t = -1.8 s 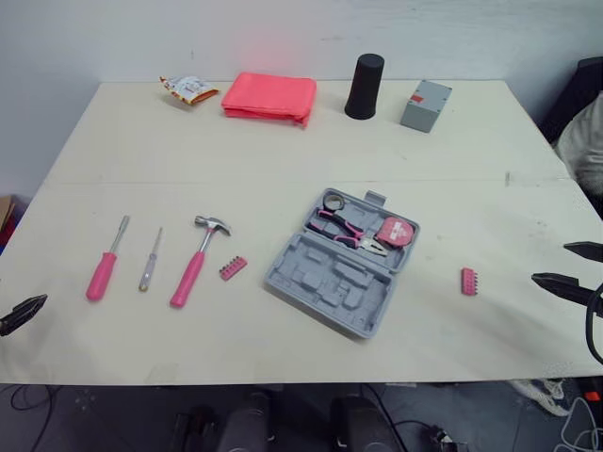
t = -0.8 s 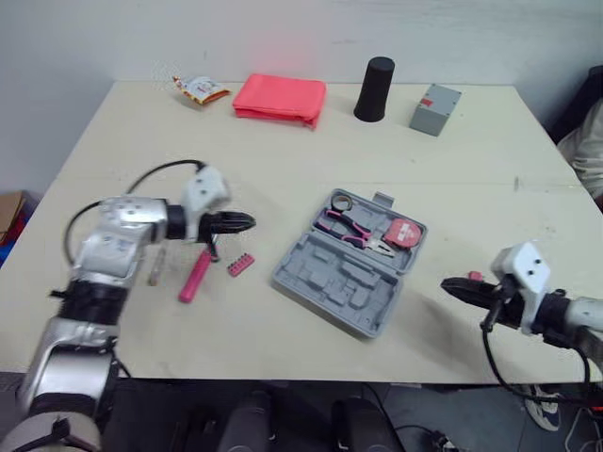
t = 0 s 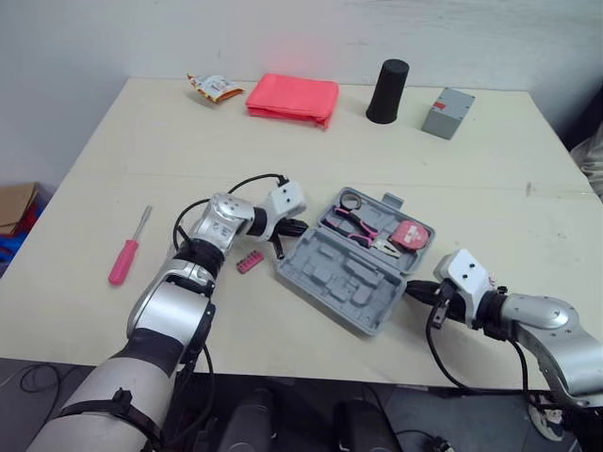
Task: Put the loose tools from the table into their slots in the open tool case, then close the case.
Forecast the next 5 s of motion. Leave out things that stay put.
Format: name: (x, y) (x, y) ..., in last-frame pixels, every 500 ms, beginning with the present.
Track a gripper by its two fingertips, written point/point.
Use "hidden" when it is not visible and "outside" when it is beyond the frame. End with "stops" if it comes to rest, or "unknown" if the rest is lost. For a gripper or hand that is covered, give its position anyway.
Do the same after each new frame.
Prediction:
grey tool case: (356, 260) (351, 273) (348, 281) (348, 285) (349, 288) (343, 289) (344, 288) (347, 287) (349, 289) stops
clear tester screwdriver: hidden (167, 253) (161, 256) (160, 257) (159, 258) (151, 263) (153, 261) (158, 257) (211, 232) (286, 254) (331, 286)
pink-handled hammer: hidden (210, 254) (206, 256) (204, 257) (204, 259) (197, 264) (199, 262) (203, 259) (204, 260) stops
pink bit holder: (249, 262) (244, 264) hidden (239, 264) (239, 266) (232, 269) (234, 267) (238, 265) stops
pink bit holder: (486, 287) hidden hidden (475, 284) (475, 287) (469, 283) (469, 285) (473, 287) (476, 288) hidden hidden
pink-handled screwdriver: (129, 248) (122, 252) (119, 254) (118, 254) (117, 257) (109, 262) (110, 260) (116, 256) (117, 256) (117, 255) (121, 251)
left gripper: (307, 225)/(307, 230) (305, 247)/(304, 250) (299, 266)/(298, 269) (232, 271)/(232, 275) (75, 303)/(99, 311) (19, 311)/(63, 322) (105, 287)/(149, 289) (137, 274)/(168, 277) (190, 248)/(201, 255) (261, 259)/(263, 268) (304, 281)/(303, 290)
right gripper: (406, 284)/(405, 288) (404, 276)/(405, 280) (396, 274)/(397, 277) (445, 275)/(444, 280) (546, 278)/(528, 300) (570, 262)/(542, 295) (401, 210)/(391, 268) (340, 193)/(340, 255) (366, 220)/(368, 277) (393, 262)/(393, 312) (405, 282)/(399, 328)

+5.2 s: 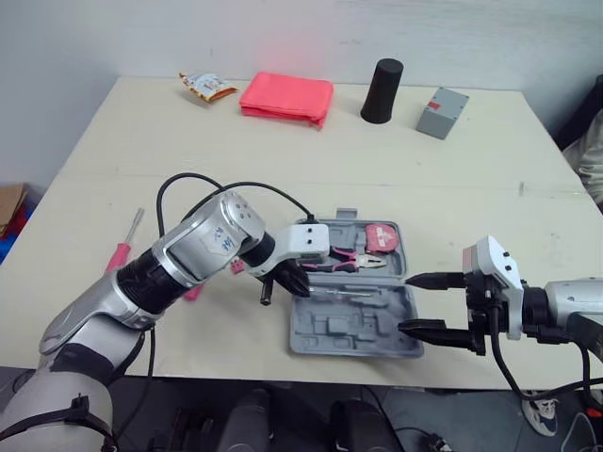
pink-handled hammer: (210, 256) (209, 256) (210, 256) (212, 255) (214, 254) (213, 261) (208, 260) (207, 259) (201, 261) (216, 257) (246, 248)
pink-handled screwdriver: (122, 250) (122, 250) (123, 249) (126, 249) (129, 248) (129, 255) hidden (122, 255) (113, 260) stops
left gripper: (310, 286)/(309, 296) (314, 279)/(313, 293) (318, 269)/(315, 299) (331, 276)/(328, 294) (344, 283)/(342, 290) (339, 289)/(337, 294) (286, 221)/(289, 232) (45, 297)/(87, 299) (126, 282)/(166, 290) (183, 267)/(215, 279) (224, 253)/(242, 266)
right gripper: (405, 282)/(398, 327) (408, 284)/(401, 330) (410, 280)/(403, 325) (408, 274)/(400, 318) (407, 269)/(397, 312) (408, 269)/(398, 311) (449, 269)/(432, 307) (567, 273)/(535, 298) (481, 233)/(460, 267) (431, 222)/(417, 263) (404, 232)/(395, 277)

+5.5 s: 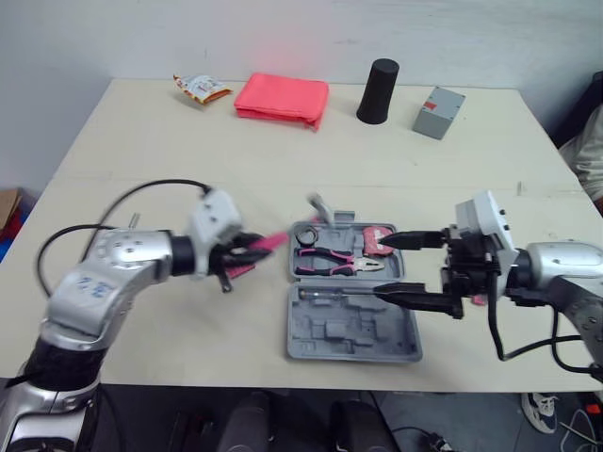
pink-handled hammer: (276, 240) (347, 308) (350, 309) (353, 309) (354, 310) (354, 309) (353, 310) (350, 311) (347, 311) stops
left gripper: (265, 238)/(270, 252) (328, 298)/(327, 315) (342, 298)/(341, 311) (356, 299)/(356, 306) (368, 300)/(367, 305) (371, 282)/(371, 287) (273, 291)/(286, 297) (108, 319)/(142, 324) (61, 313)/(102, 328) (187, 268)/(211, 298) (220, 260)/(240, 288)
right gripper: (378, 241)/(372, 291) (421, 279)/(414, 325) (421, 286)/(412, 332) (421, 293)/(410, 338) (420, 294)/(409, 338) (422, 291)/(410, 335) (466, 283)/(449, 323) (538, 273)/(514, 304) (527, 259)/(505, 291) (385, 243)/(377, 294) (360, 240)/(353, 292)

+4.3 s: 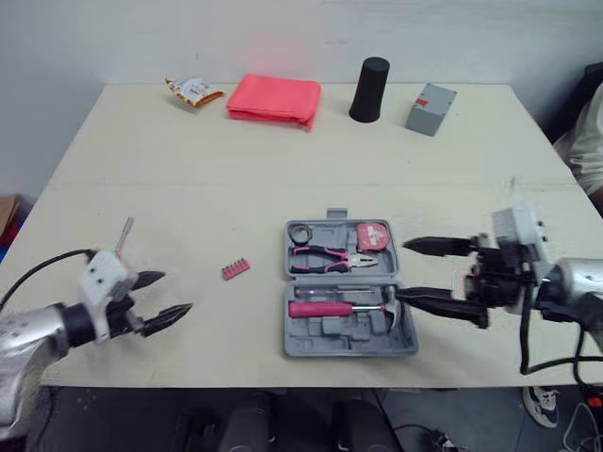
pink bit holder: (236, 268) (237, 268) (236, 267) (236, 267) (238, 267) (240, 268) (245, 268) (265, 283) (289, 302) (313, 320) (314, 320)
pink-handled screwdriver: (112, 261) (114, 259) (112, 259) (113, 259) (114, 258) (116, 257) (114, 258) (115, 257) (119, 255) stops
left gripper: (166, 274)/(192, 305) (219, 258)/(239, 288) (223, 262)/(241, 287) (223, 266)/(236, 283) (229, 270)/(235, 280) (228, 261)/(242, 280) (237, 264)/(243, 278) (258, 276)/(262, 296) (283, 289)/(287, 318) (307, 303)/(311, 341) (315, 315)/(313, 321)
right gripper: (402, 245)/(394, 294) (359, 241)/(352, 294) (363, 237)/(354, 288) (363, 237)/(354, 288) (372, 247)/(363, 296) (371, 242)/(362, 292) (374, 245)/(365, 295) (373, 257)/(366, 309) (371, 271)/(367, 325) (369, 285)/(367, 341) (369, 285)/(367, 341)

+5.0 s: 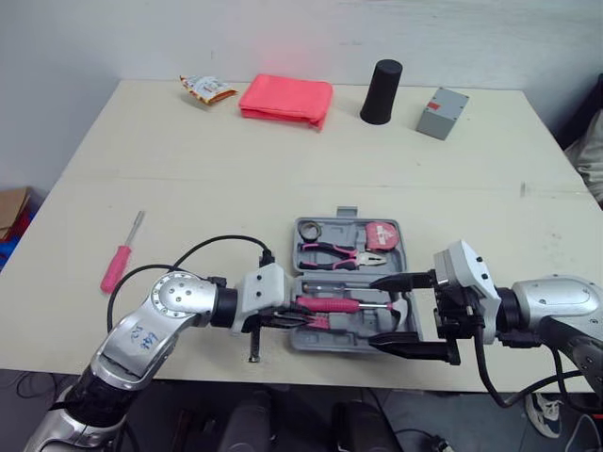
grey tool case: (353, 284) (354, 284) (354, 284) (354, 286) (350, 287) (342, 283) stops
clear tester screwdriver: (341, 288) (342, 288) (341, 288) (342, 289) (338, 291) (329, 288) stops
pink-handled hammer: (351, 305) (351, 306) (351, 305) (351, 307) (347, 308) (339, 304) stops
pink bit holder: hidden (482, 290) (480, 290) (481, 293) (477, 292) (466, 284) (464, 283) (464, 282) (450, 275) (400, 286) (357, 318)
pink-handled screwdriver: (122, 253) (125, 252) (125, 252) (124, 253) (117, 257) (108, 261) stops
left gripper: (315, 315)/(313, 321) (315, 320)/(313, 326) (176, 320)/(201, 328) (100, 303)/(141, 315) (187, 257)/(214, 288) (324, 231)/(329, 289) (354, 241)/(354, 303) (349, 243)/(350, 305) (342, 248)/(342, 307) (316, 267)/(316, 323) (291, 285)/(294, 340)
right gripper: (369, 285)/(367, 341) (365, 291)/(364, 347) (467, 289)/(448, 328) (528, 283)/(495, 308) (514, 283)/(472, 295) (490, 291)/(442, 291) (476, 289)/(443, 290) (471, 289)/(454, 291) (459, 279)/(445, 285) (410, 281)/(402, 297) (367, 306)/(364, 328)

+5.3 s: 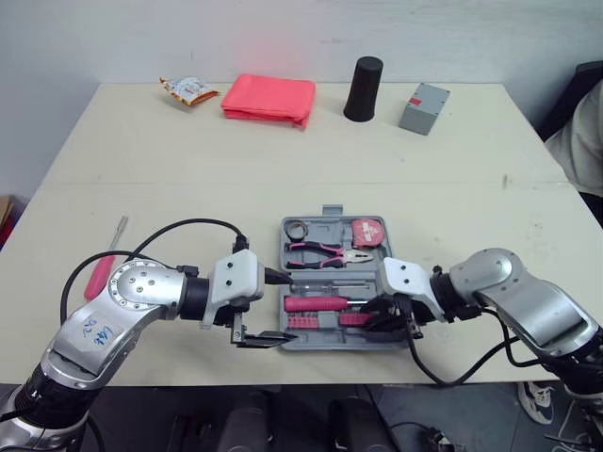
pink-handled screwdriver: (106, 260) (105, 260) (106, 259) (105, 261) (105, 261) (108, 260) (102, 263) (106, 263) (110, 262) (112, 261) (118, 266)
left gripper: (294, 281)/(298, 336) (296, 281)/(300, 336) (299, 281)/(303, 337) (286, 268)/(295, 320) (190, 282)/(222, 307) (65, 311)/(117, 312) (55, 288)/(97, 296) (105, 271)/(125, 276) (122, 266)/(138, 270) (91, 279)/(131, 285) (104, 274)/(122, 278)
right gripper: (363, 307)/(361, 328) (357, 306)/(356, 323) (352, 304)/(352, 310) (357, 300)/(357, 308) (361, 253)/(364, 279) (355, 216)/(365, 264) (351, 224)/(359, 274) (359, 228)/(364, 278) (363, 230)/(366, 282) (363, 232)/(366, 284) (360, 236)/(364, 287)

